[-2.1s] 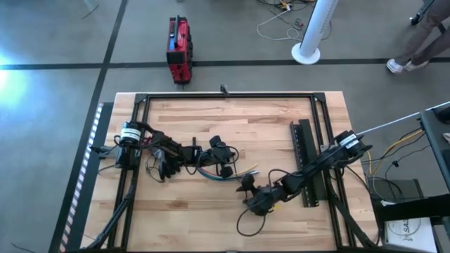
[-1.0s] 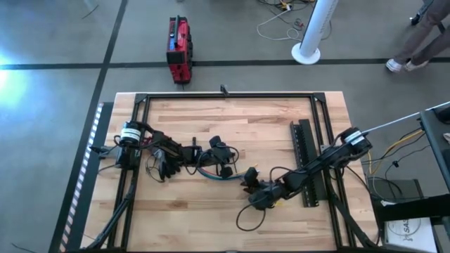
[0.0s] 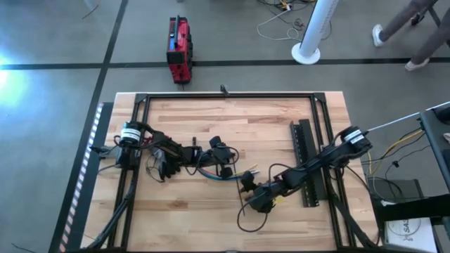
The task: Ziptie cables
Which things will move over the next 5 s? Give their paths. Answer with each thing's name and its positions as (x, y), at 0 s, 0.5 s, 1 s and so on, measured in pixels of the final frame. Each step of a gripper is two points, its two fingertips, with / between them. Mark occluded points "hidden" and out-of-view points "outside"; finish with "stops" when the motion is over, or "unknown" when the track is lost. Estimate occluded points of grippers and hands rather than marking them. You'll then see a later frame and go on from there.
right gripper: (240, 192)/(245, 200) (237, 197)/(244, 209) (235, 196)/(242, 209) (234, 197)/(241, 211) (234, 197)/(241, 212) (235, 185)/(239, 199) (232, 181)/(238, 195) (231, 183)/(237, 196) (229, 191)/(236, 202) stops

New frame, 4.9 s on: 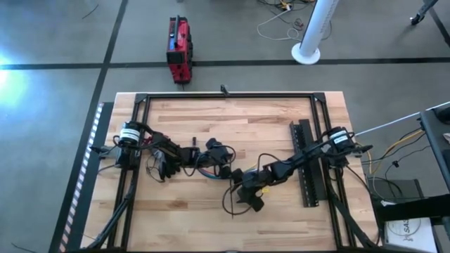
black zip tie: (231, 186) (229, 187) (231, 188) (230, 188) (230, 189) (230, 190) (233, 194) (235, 197) (234, 196) (235, 193) (235, 193)
left gripper: (233, 156)/(233, 154) (233, 156)/(233, 154) (233, 156)/(233, 154) (235, 158)/(235, 155) (237, 159)/(237, 157) (238, 161)/(238, 159) (234, 164)/(234, 162) (231, 167)/(231, 165) (231, 166)/(231, 164) (229, 163)/(229, 161) (228, 163)/(228, 161)
right gripper: (230, 193)/(236, 202) (230, 193)/(237, 203) (231, 198)/(233, 205) (235, 195)/(236, 200) (238, 193)/(240, 196) (240, 191)/(242, 193) (235, 196)/(236, 197) (232, 201)/(233, 203) (236, 204)/(239, 211) (235, 203)/(241, 216) (233, 201)/(239, 215)

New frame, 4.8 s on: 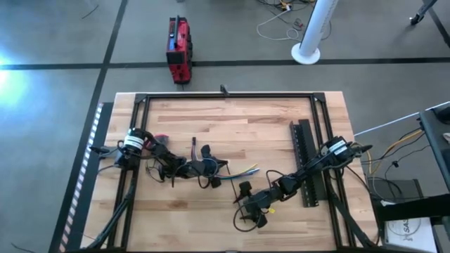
right gripper: (233, 203)/(240, 218) (233, 199)/(238, 210) (237, 206)/(245, 222) (237, 208)/(245, 225) (235, 209)/(242, 225) (236, 207)/(243, 224) (238, 206)/(246, 223) (238, 209)/(246, 225) (237, 208)/(244, 224) (235, 204)/(242, 217) (234, 197)/(240, 207)

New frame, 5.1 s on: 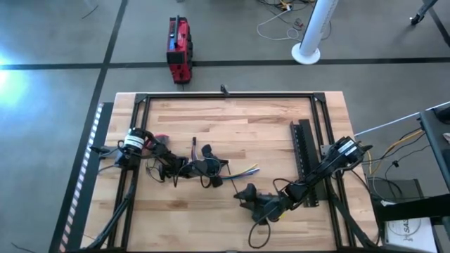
right gripper: (233, 196)/(240, 205) (232, 194)/(237, 197) (234, 207)/(243, 222) (235, 209)/(242, 224) (234, 199)/(240, 212) (234, 189)/(238, 197) (234, 189)/(238, 196) (234, 189)/(239, 197) (235, 190)/(240, 199) (234, 193)/(240, 203) (232, 199)/(237, 212)

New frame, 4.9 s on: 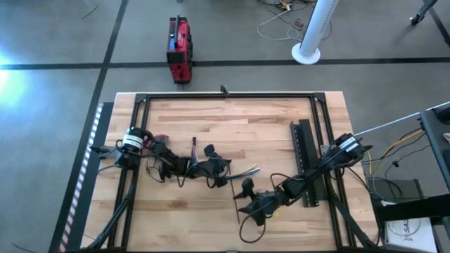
black zip tie: (234, 193) (231, 193) (230, 193) (230, 191) (229, 189) (228, 185) stops
right gripper: (233, 198)/(238, 210) (230, 203)/(236, 217) (227, 204)/(233, 223) (227, 204)/(233, 222) (227, 196)/(233, 212) (226, 187)/(232, 201) (224, 187)/(229, 200) (224, 189)/(228, 197) (225, 192)/(227, 197) (224, 196)/(226, 200) (222, 197)/(224, 199)

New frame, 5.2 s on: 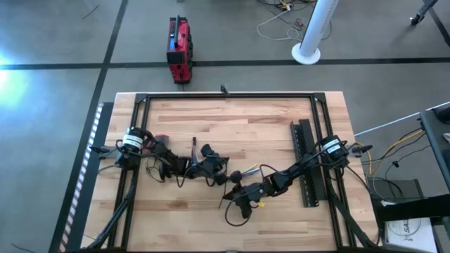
black zip tie: (225, 184) (227, 187) (229, 190) (229, 194) (228, 197) (233, 191) stops
left gripper: (229, 159)/(229, 157) (230, 163)/(230, 161) (231, 167)/(231, 166) (231, 170)/(231, 169) (229, 170)/(229, 168) (224, 166)/(223, 163) stops
right gripper: (222, 197)/(224, 198) (227, 196)/(228, 198) (232, 196)/(233, 198) (235, 197)/(235, 199) (233, 202)/(234, 205) (229, 208)/(232, 217) (231, 208)/(237, 219) (233, 208)/(241, 221) stops

